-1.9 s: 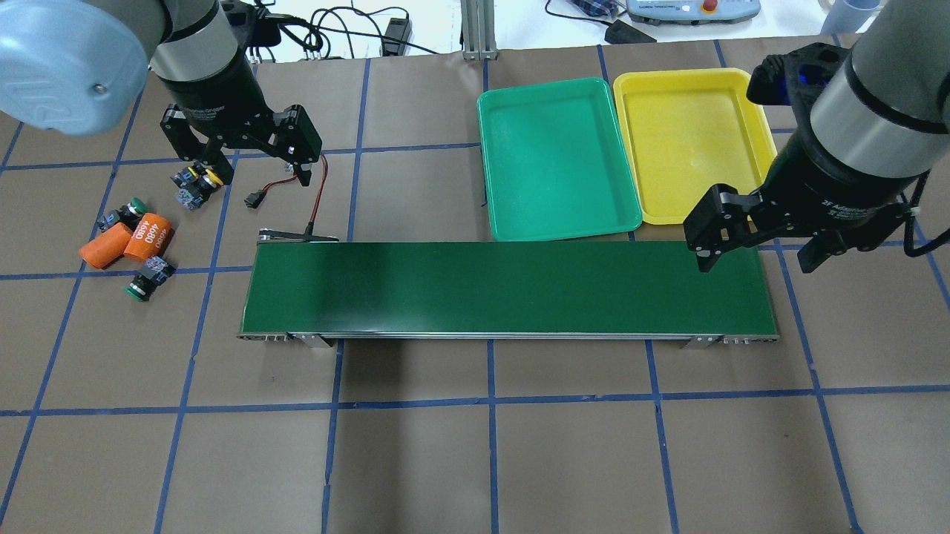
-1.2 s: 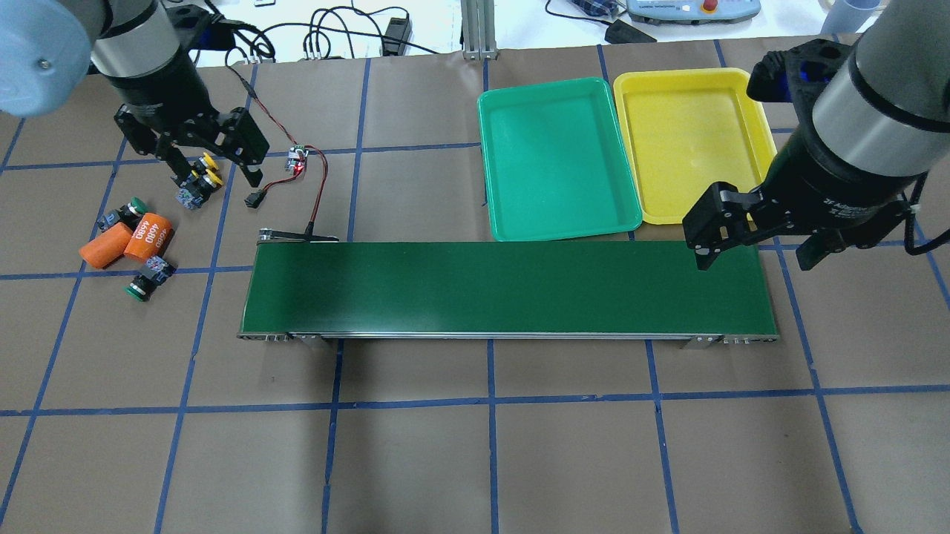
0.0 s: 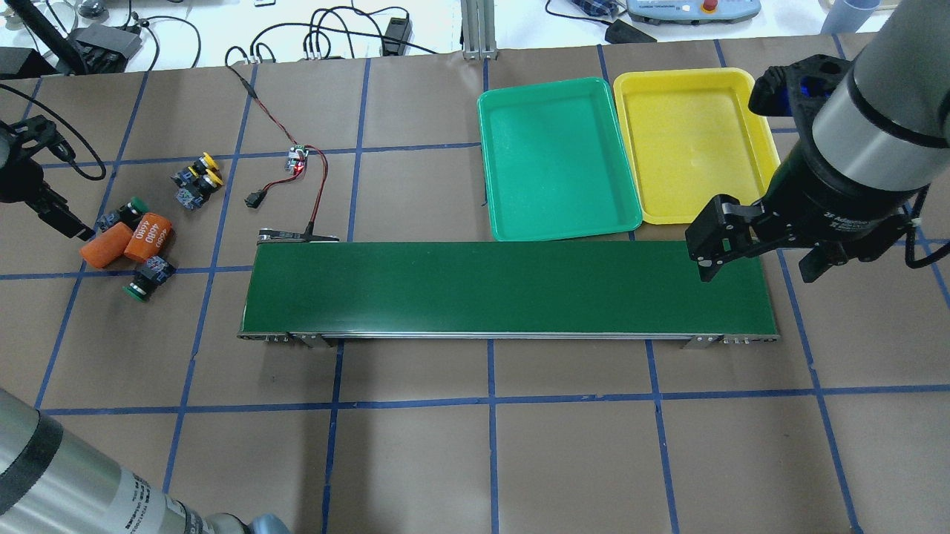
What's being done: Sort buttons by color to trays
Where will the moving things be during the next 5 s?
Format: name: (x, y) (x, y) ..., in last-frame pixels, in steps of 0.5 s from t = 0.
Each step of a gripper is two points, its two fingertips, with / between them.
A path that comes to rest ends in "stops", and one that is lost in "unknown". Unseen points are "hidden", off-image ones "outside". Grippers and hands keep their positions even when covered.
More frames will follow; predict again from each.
plain orange cylinder: (105, 246) (104, 240) (102, 233) (101, 227) (199, 254) (274, 277) (293, 283) (304, 286) (315, 287) (326, 288) (337, 289)
robot's left gripper: (65, 207)/(90, 236) (91, 229)/(111, 257) (100, 238)/(110, 254) (93, 230)/(109, 242) (200, 243)/(217, 259) (268, 274)/(273, 298) (284, 274)/(291, 299) (257, 223)/(274, 265) (154, 194)/(186, 223) (114, 205)/(157, 220) (118, 226)/(159, 236)
robot's right gripper: (704, 273)/(797, 276) (704, 282)/(796, 285) (703, 284)/(795, 286) (702, 283)/(794, 286) (703, 284)/(795, 287) (703, 286)/(795, 289) stops

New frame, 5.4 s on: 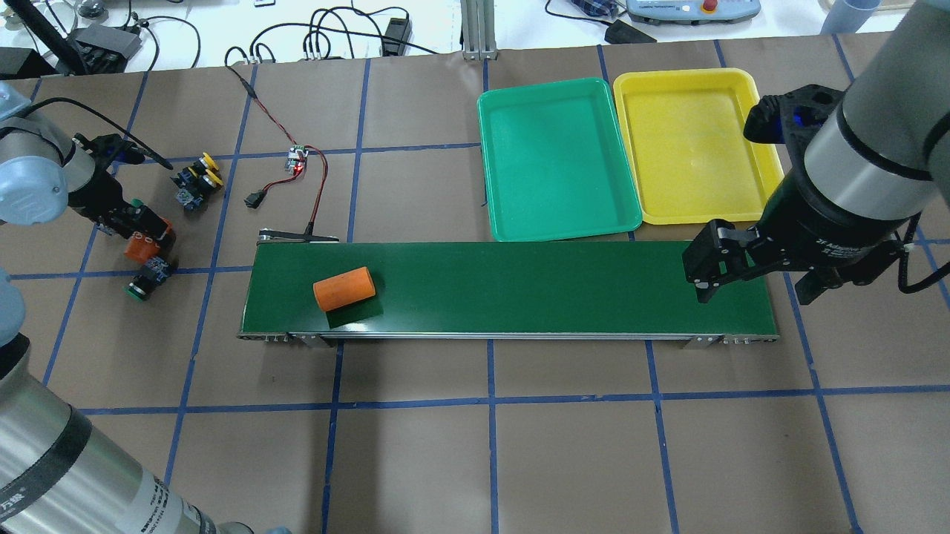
plain orange cylinder: (344, 289) (352, 289) (363, 289) (374, 288) (385, 288) (393, 288) (403, 287) (414, 285) (425, 284) (435, 282) (445, 282)
orange cylinder marked 4680: (147, 239) (144, 235) (191, 253) (244, 274) (279, 284) (295, 286) (307, 287) (318, 287) (330, 288) (340, 288) (350, 287)
green push button: (150, 277) (150, 277) (150, 277) (150, 277) (150, 277) (150, 277) (150, 277) (150, 277) (150, 277) (148, 281) (184, 285)
robot's left gripper: (131, 234)/(168, 243) (139, 230)/(159, 236) (198, 230)/(213, 244) (257, 268)/(262, 290) (280, 275)/(285, 299) (285, 259)/(294, 297) (184, 217)/(210, 251) (126, 249)/(165, 263) (135, 252)/(177, 263) (147, 268)/(175, 276) (160, 268)/(178, 272)

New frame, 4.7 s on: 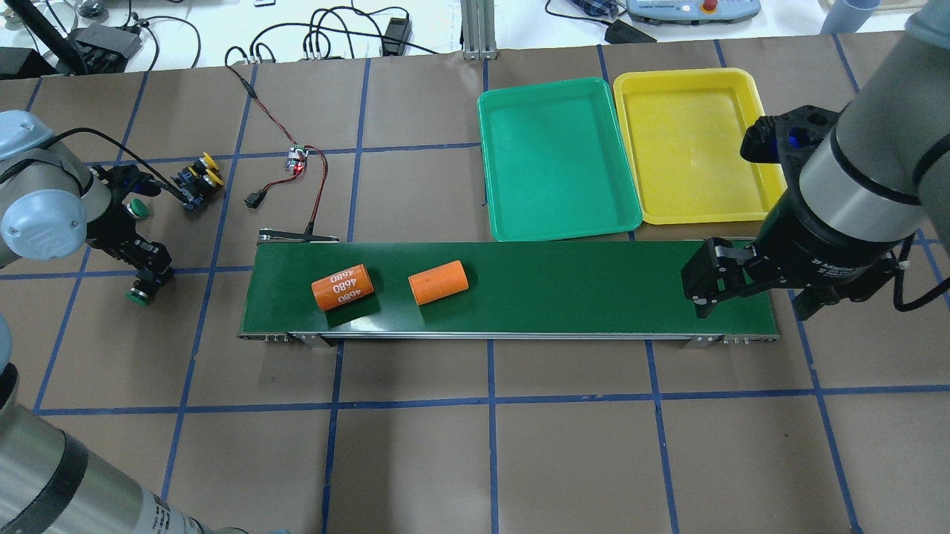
plain orange cylinder: (438, 282) (449, 282) (461, 282) (472, 282) (484, 282) (496, 282) (508, 282) (520, 282) (532, 282) (543, 282) (555, 282)
orange cylinder marked 4680: (343, 288) (354, 287) (365, 287) (376, 286) (388, 286) (400, 286) (411, 286) (423, 286) (434, 286) (446, 286) (457, 285)
green push button: (147, 283) (203, 286) (260, 289) (293, 291) (307, 291) (320, 291) (331, 291) (343, 291) (354, 291) (365, 291) (377, 291)
green push button: (122, 217) hidden hidden hidden hidden (122, 217) (123, 217) (124, 216) (125, 212) (157, 222) (205, 242)
robot's left gripper: (151, 272)/(170, 277) (184, 262)/(205, 264) (273, 276)/(296, 274) (266, 262)/(305, 258) (169, 184)/(216, 192) (95, 184)/(125, 206) (93, 205)/(111, 233) (106, 213)/(119, 235) (115, 220)/(121, 230) (135, 237)/(145, 244) (218, 269)/(235, 272)

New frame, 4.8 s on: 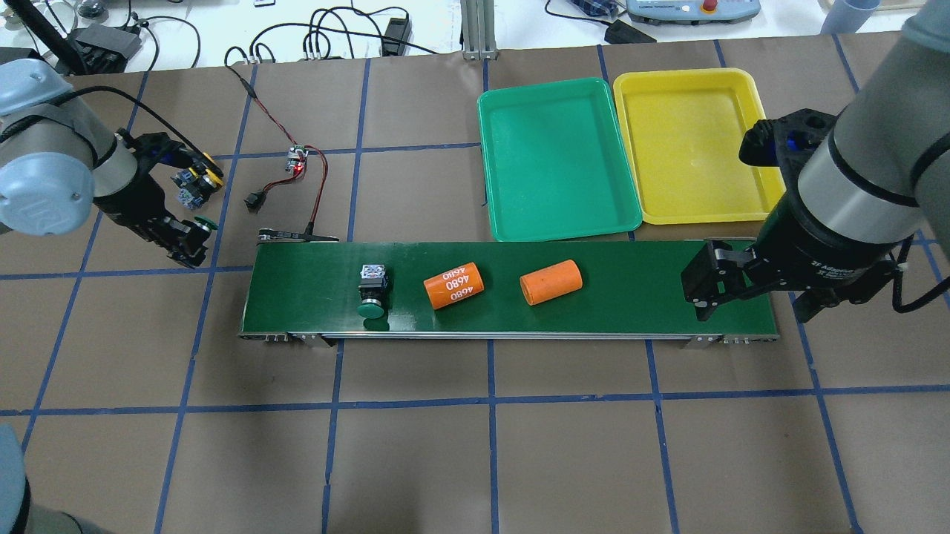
plain orange cylinder: (551, 282) (562, 282) (573, 282) (585, 282) (597, 282) (607, 281) (617, 280) (626, 279) (643, 276) (654, 276) (665, 277)
orange cylinder marked 4680: (453, 285) (464, 285) (475, 285) (487, 285) (499, 285) (508, 283) (518, 281) (527, 279) (544, 280) (554, 280) hidden
green push button: (373, 291) (383, 291) (394, 291) (405, 291) (417, 291) (427, 291) (437, 291) (447, 291) (463, 291) (474, 291) (486, 291)
green push button: (192, 237) (227, 250) (263, 262) (299, 274) (313, 273) (323, 273) (333, 274) (343, 274) (358, 274) (369, 273) (380, 273)
robot's left gripper: (184, 256)/(199, 261) (264, 286)/(284, 287) (283, 285)/(303, 285) (282, 283)/(311, 283) (196, 217)/(248, 223) (134, 153)/(177, 166) (140, 151)/(174, 169) (166, 168)/(192, 185) (170, 169)/(195, 185) (176, 172)/(195, 184) (180, 171)/(190, 177)
robot's right gripper: (701, 313)/(792, 315) (699, 310)/(789, 312) (698, 304)/(788, 307) (691, 297)/(778, 301) (682, 289)/(765, 292) (671, 270)/(751, 273) (613, 250)/(686, 248) (527, 257)/(594, 257) (477, 269)/(542, 268) (470, 275)/(533, 274) (472, 280)/(533, 279)

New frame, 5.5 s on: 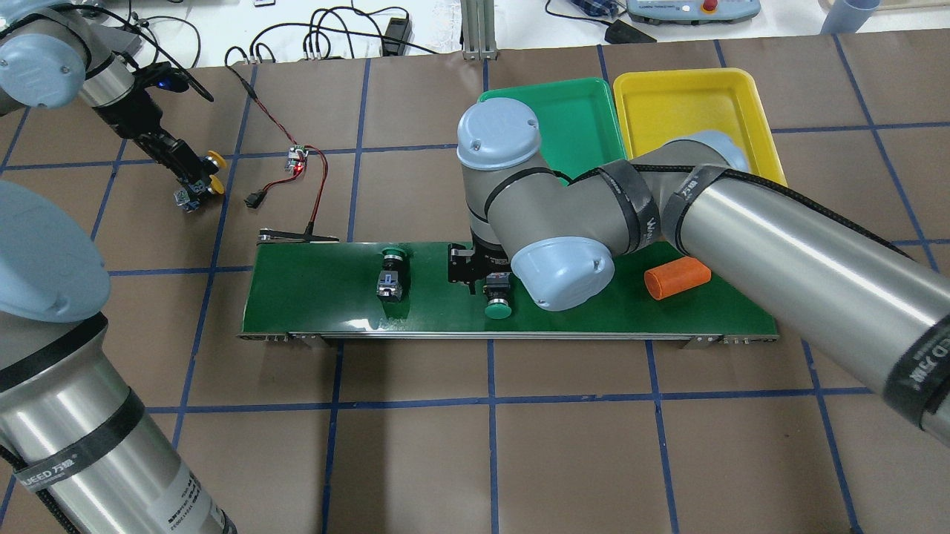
plain orange cylinder: (677, 277) (689, 276) (702, 276) (714, 276) (727, 275) (740, 274) (755, 274) (768, 274) (792, 272) (817, 269) (823, 273)
orange cylinder marked 4680: hidden hidden (601, 279) (614, 279) (626, 279) (639, 279) (652, 279) (665, 278) (674, 277) (682, 276) (700, 276)
green push button: (499, 292) (507, 291) (515, 279) (541, 220) (570, 171) (581, 168) (582, 179) (578, 187) (577, 188) (577, 188) hidden
green push button: (392, 273) (404, 273) (415, 273) (426, 273) (437, 273) (450, 273) (463, 273) (475, 273) (484, 273) (492, 273) (509, 273)
yellow push button: (202, 169) (236, 206) (266, 245) (287, 271) (305, 277) (318, 277) (332, 277) (343, 277) (352, 277) (360, 277) (377, 277)
robot's left gripper: (192, 182)/(202, 186) (217, 224)/(233, 224) (264, 262)/(284, 262) (282, 289)/(303, 288) (288, 278)/(315, 277) (211, 208)/(262, 211) (167, 171)/(198, 195) (174, 173)/(185, 207) (187, 181)/(196, 213) (190, 199)/(195, 213) (195, 210)/(209, 216)
robot's right gripper: (475, 289)/(534, 288) (487, 292)/(541, 293) (498, 291)/(523, 292) (527, 211)/(552, 214) (558, 161)/(582, 164) (566, 172)/(589, 173) (569, 183)/(591, 183) (567, 185)/(592, 185) (559, 169)/(611, 171) (564, 186)/(626, 188) (529, 232)/(592, 239)

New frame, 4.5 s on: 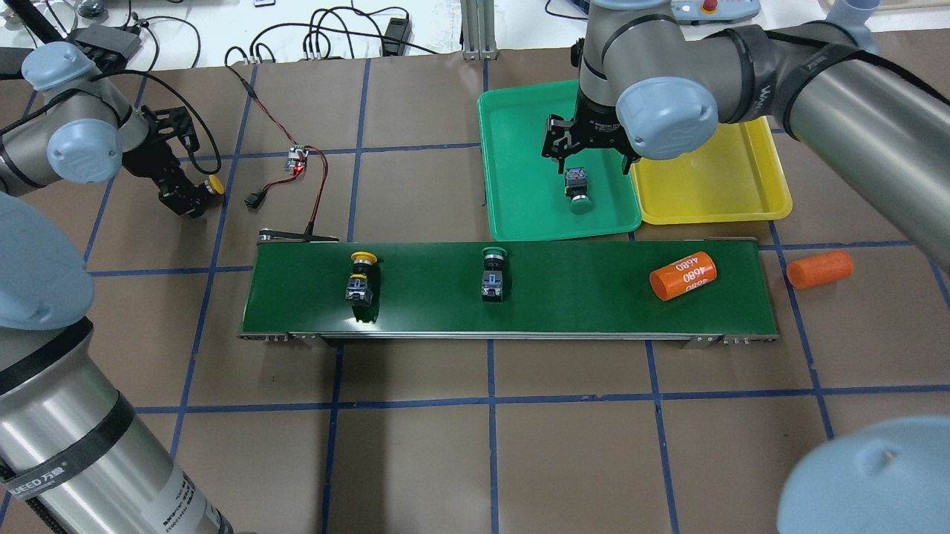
plain orange cylinder: (819, 268) (823, 274) (826, 283) (829, 290) stops
orange cylinder marked 4680: (683, 276) (702, 276) (715, 275) (728, 274) (739, 274) (752, 274) (769, 274) (790, 254) (791, 238) stops
green push button: (493, 273) (510, 273) (523, 274) (536, 274) (546, 274) (559, 241) (565, 195) (554, 179) (534, 180) (524, 183) (522, 184)
yellow push button: (361, 277) (378, 277) (390, 277) (402, 277) (413, 277) (424, 277) (439, 277) (451, 277) (463, 277) (475, 277) (484, 277)
yellow push button: (200, 193) (208, 198) (243, 233) (278, 267) (301, 280) (314, 278) (329, 276) (341, 276) (353, 276) (365, 276) (373, 276)
robot's left gripper: (189, 200)/(195, 213) (196, 211)/(212, 217) (232, 254)/(255, 252) (277, 281)/(302, 279) (288, 287)/(318, 285) (268, 256)/(325, 254) (258, 224)/(322, 228) (240, 213)/(310, 223) (238, 211)/(309, 221) (232, 206)/(304, 215) (230, 212)/(302, 220)
robot's right gripper: (562, 191)/(624, 193) (526, 235)/(590, 241) (508, 266)/(569, 270) (515, 281)/(571, 285) (526, 288)/(566, 291) (555, 265)/(576, 267) (555, 203)/(576, 206) (542, 181)/(561, 184) (538, 185)/(559, 187) (527, 178)/(579, 182) (555, 184)/(610, 191)

